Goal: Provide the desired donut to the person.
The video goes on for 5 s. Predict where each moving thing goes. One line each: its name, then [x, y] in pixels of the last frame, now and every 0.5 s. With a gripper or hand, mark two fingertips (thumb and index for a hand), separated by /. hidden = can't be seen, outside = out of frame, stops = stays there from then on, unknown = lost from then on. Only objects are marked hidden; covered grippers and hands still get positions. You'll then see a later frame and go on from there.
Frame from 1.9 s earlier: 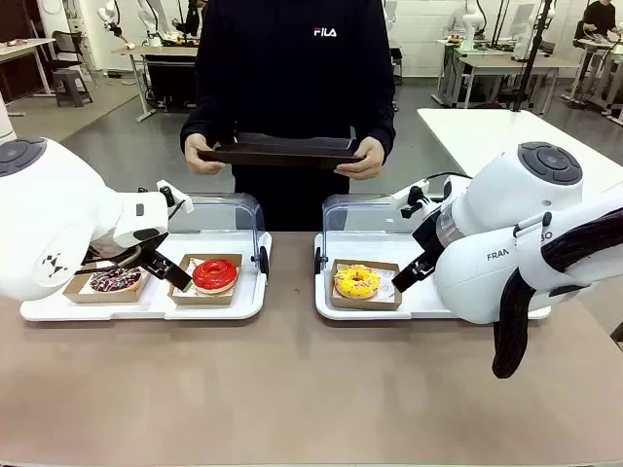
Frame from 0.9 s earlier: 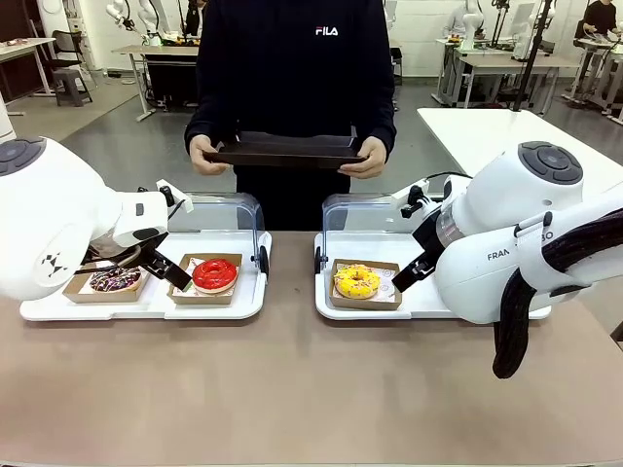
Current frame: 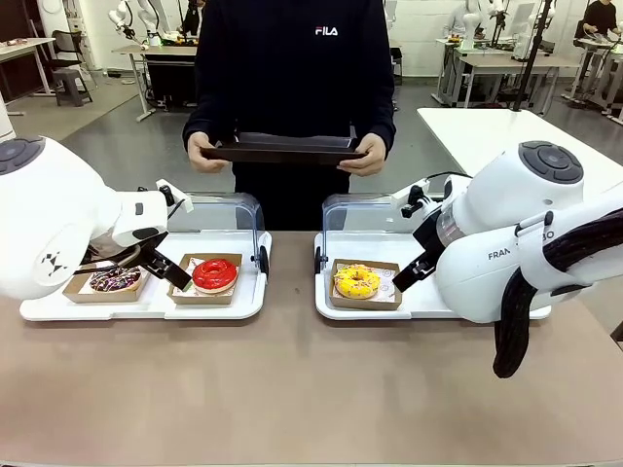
dark serving tray: [284, 149] [281, 149] [283, 150] [282, 151] [281, 150] [284, 149] [287, 149] [283, 149] [271, 151] [266, 152] [265, 153]
hand on the left: [213, 148]/[228, 161] [210, 147]/[225, 161] [213, 147]/[227, 161] [212, 150]/[225, 164] [211, 149]/[225, 163] [215, 149]/[228, 163] [218, 149]/[232, 163] [213, 148]/[226, 164] [196, 147]/[209, 164] [168, 155]/[170, 174] [134, 169]/[117, 190]
hand on the right: [357, 151]/[340, 163] [354, 151]/[337, 163] [357, 151]/[341, 163] [355, 153]/[338, 165] [353, 150]/[337, 163] [354, 150]/[341, 164] [355, 151]/[344, 164] [352, 151]/[346, 165] [344, 152]/[344, 166] [339, 152]/[342, 166] [337, 151]/[341, 165]
robot's left gripper: [186, 286]/[154, 265] [152, 272]/[127, 253] [74, 262]/[65, 239] [41, 253]/[37, 231] [30, 247]/[28, 224] [28, 241]/[27, 217] stops
robot's right gripper: [427, 265]/[395, 287] [469, 242]/[444, 267] [510, 211]/[496, 239] [510, 212]/[503, 239] [519, 202]/[513, 230] stops

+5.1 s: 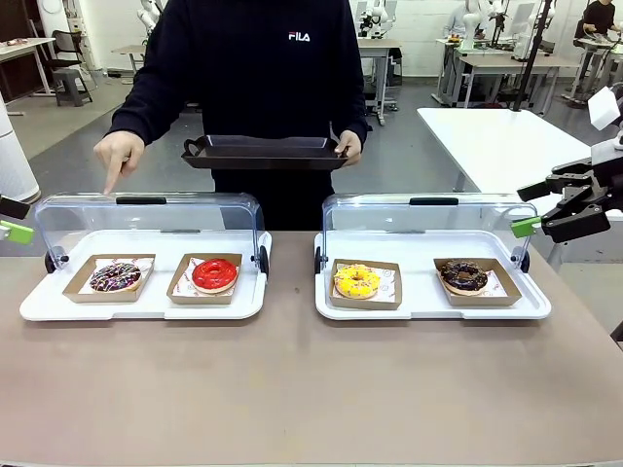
dark serving tray: [265, 153] [272, 152] [279, 152] [286, 152] [288, 151] [286, 150] [286, 150] [289, 151] stops
hand on the left: [128, 171]/[106, 194] [131, 173]/[106, 194] [134, 174]/[106, 194] [136, 175]/[106, 194] stops
hand on the right: [337, 151]/[341, 164] [344, 149]/[348, 163] [352, 148]/[355, 162] [359, 147]/[362, 161] [360, 147]/[364, 161] [359, 146]/[363, 161] [358, 146]/[362, 161] [361, 147]/[365, 162] [364, 147]/[368, 162] stops
robot's left gripper: [31, 238]/[29, 215] [31, 238]/[29, 215] [31, 238]/[29, 215] [41, 248]/[39, 223] [42, 308]/[50, 272] [52, 295]/[62, 255] [60, 314]/[71, 275] [63, 306]/[75, 267] [65, 309]/[76, 271] [72, 300]/[75, 291] [70, 308]/[73, 299]

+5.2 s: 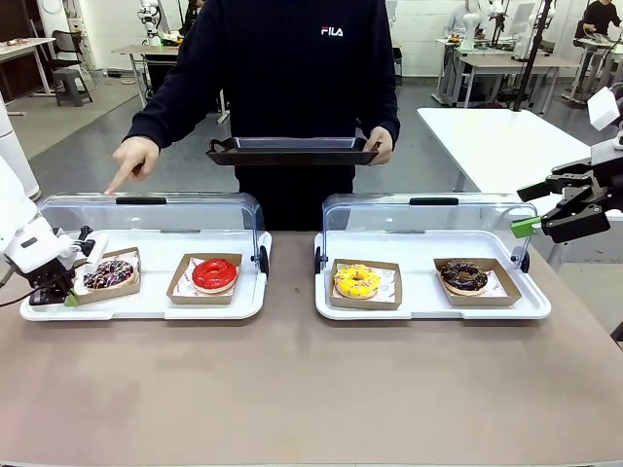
sprinkled donut in cardboard box: [105, 276] [103, 269] [74, 257] [28, 241] [9, 214] [6, 208] [5, 207] [5, 206] [5, 206] [8, 202] [50, 173]
dark serving tray: [292, 151] [292, 151] [292, 151] [293, 152] [288, 155] [286, 160] [285, 164] [282, 173] [281, 178] stops
hand on the left: [140, 177]/[106, 194] [140, 177]/[106, 194] [163, 168]/[145, 186] [202, 152]/[210, 173] [214, 147]/[216, 162] [208, 149]/[209, 162] [198, 151]/[202, 165] [190, 157]/[195, 173] [187, 162]/[193, 178] stops
hand on the right: [366, 149]/[370, 162] [365, 149]/[370, 162] [365, 149]/[370, 163] [366, 151]/[371, 164] [361, 152]/[369, 166] [366, 155]/[372, 168] [374, 158]/[375, 171] [379, 165]/[376, 176] [379, 170]/[375, 179] stops
robot's left gripper: [71, 307]/[72, 304] [68, 303]/[69, 302] [48, 285]/[48, 285] outside outside outside outside outside outside outside outside

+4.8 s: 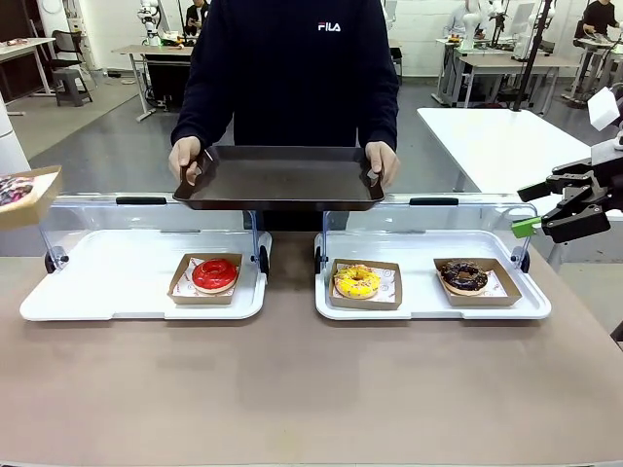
sprinkled donut in cardboard box: [11, 198] [109, 134] [215, 154] [230, 162] [235, 169] [237, 176] [237, 177] [237, 177] [237, 176] [239, 171] [246, 158]
dark serving tray: [278, 178] [278, 179] [278, 179] [278, 179] [278, 179] [278, 179] [278, 179] [278, 179] [279, 178] [280, 172] [284, 161]
hand on the left: [184, 163]/[192, 179] [183, 163]/[192, 180] [183, 163]/[192, 180] [183, 163]/[192, 180] [183, 163]/[192, 180] [183, 163]/[192, 180] [183, 163]/[192, 180] [183, 163]/[192, 180] [183, 163]/[192, 179] [188, 158]/[194, 174] [202, 147]/[199, 162]
hand on the right: [376, 169]/[373, 179] [376, 170]/[373, 180] [376, 170]/[373, 180] [376, 170]/[373, 180] [376, 170]/[373, 180] [376, 170]/[373, 180] [376, 170]/[373, 180] [376, 170]/[373, 180] [376, 169]/[373, 179] [375, 161]/[374, 173] [371, 151]/[372, 165]
robot's left gripper: outside [69, 155]/[69, 155] [178, 166]/[178, 165] [199, 174]/[199, 174] [202, 183]/[202, 183] [196, 191]/[210, 169] [190, 188]/[207, 164] [184, 188]/[203, 166] stops

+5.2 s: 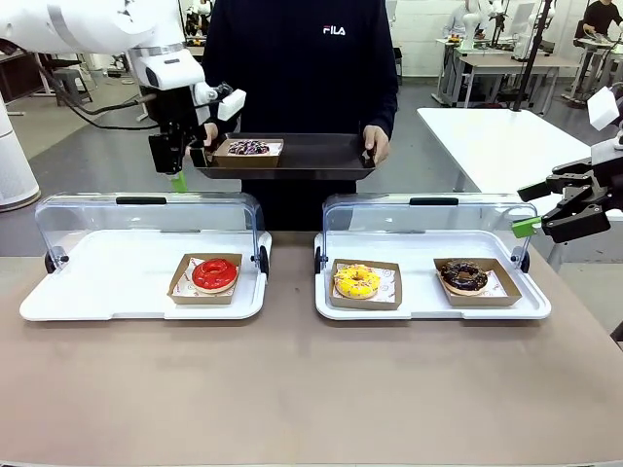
hand on the left: [207, 143]/[201, 158] [213, 146]/[210, 159] [212, 147]/[209, 160] [213, 148]/[208, 160] [216, 148]/[208, 159] [218, 148]/[207, 159] [218, 148]/[208, 159] [218, 149]/[208, 159] [217, 149]/[207, 159] [214, 153]/[207, 159] [213, 154]/[206, 159]
hand on the right: [369, 147]/[372, 161] [369, 144]/[375, 162] [365, 156]/[373, 166] [360, 162]/[371, 167] [359, 159]/[369, 164] stops
robot's left gripper: [180, 189]/[198, 167] [123, 183]/[140, 165] [97, 217]/[111, 193] [69, 230]/[79, 200] [52, 221]/[58, 194] stops

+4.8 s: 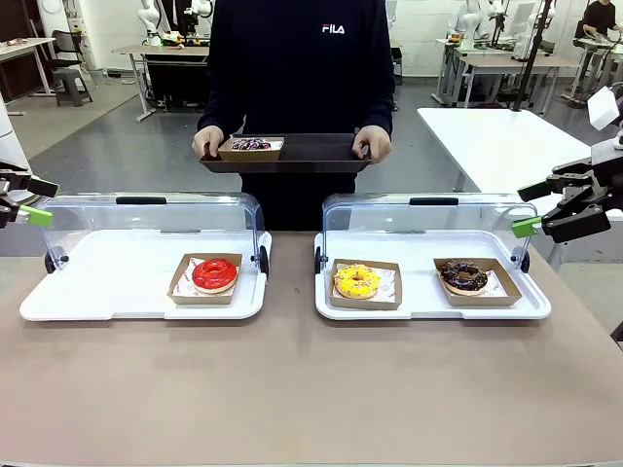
sprinkled donut in cardboard box: [251, 149] [251, 148] [250, 146] [246, 144] [240, 147] [235, 148] [242, 147] [256, 146] stops
dark serving tray: [286, 153] [287, 152] [286, 150] [282, 149] [275, 152] [269, 152] [277, 151] [292, 150] stops
hand on the left: [213, 155]/[206, 159] [213, 154]/[206, 159] [212, 152]/[206, 157] [209, 150]/[201, 155] [202, 152]/[197, 157] [197, 152]/[192, 158] [205, 151]/[199, 157] [218, 151]/[212, 157] stops
hand on the right: [358, 155]/[370, 161] [360, 155]/[371, 161] [385, 147]/[375, 161] [477, 166]/[505, 182] [465, 174]/[489, 194] [460, 177]/[482, 199] stops
robot's right gripper: [519, 198]/[514, 231] [519, 198]/[514, 231] [519, 198]/[514, 231] [519, 198]/[514, 231] [519, 198]/[514, 231] [519, 198]/[514, 231] [519, 198]/[514, 231] [519, 198]/[514, 231] [519, 198]/[514, 231] [517, 214]/[517, 250] [513, 265]/[526, 300]

